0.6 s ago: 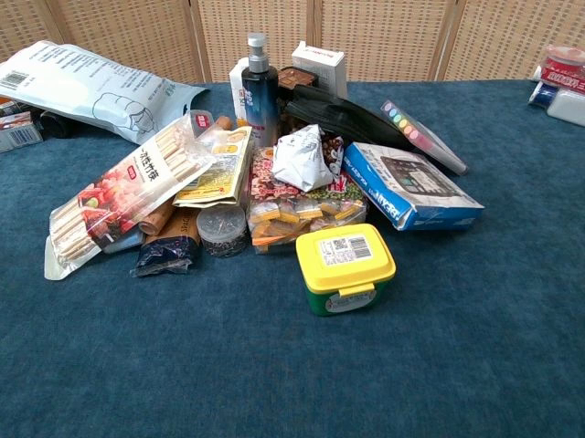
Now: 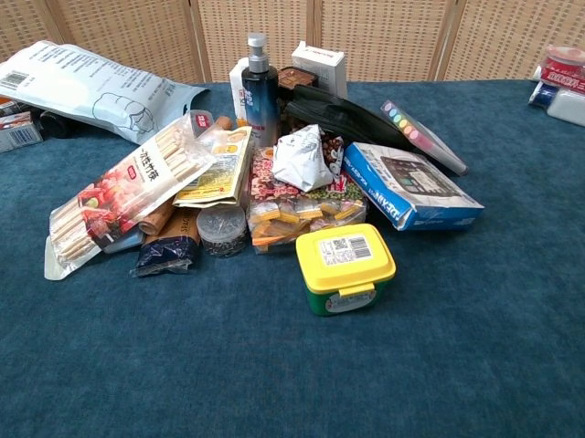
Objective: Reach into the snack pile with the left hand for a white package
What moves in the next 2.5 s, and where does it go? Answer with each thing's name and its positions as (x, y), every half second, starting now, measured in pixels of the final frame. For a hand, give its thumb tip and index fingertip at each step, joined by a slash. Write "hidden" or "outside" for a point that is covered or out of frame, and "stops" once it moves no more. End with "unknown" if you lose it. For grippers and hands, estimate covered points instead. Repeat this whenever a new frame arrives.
pack of bamboo chopsticks: (128, 193) (128, 193) (128, 192) (124, 192) (102, 174) (62, 73)
left robot hand: outside (13, 217)/(29, 130) (101, 223)/(110, 144) (134, 229)/(140, 155) (130, 201)/(119, 134) (95, 109)/(69, 30)

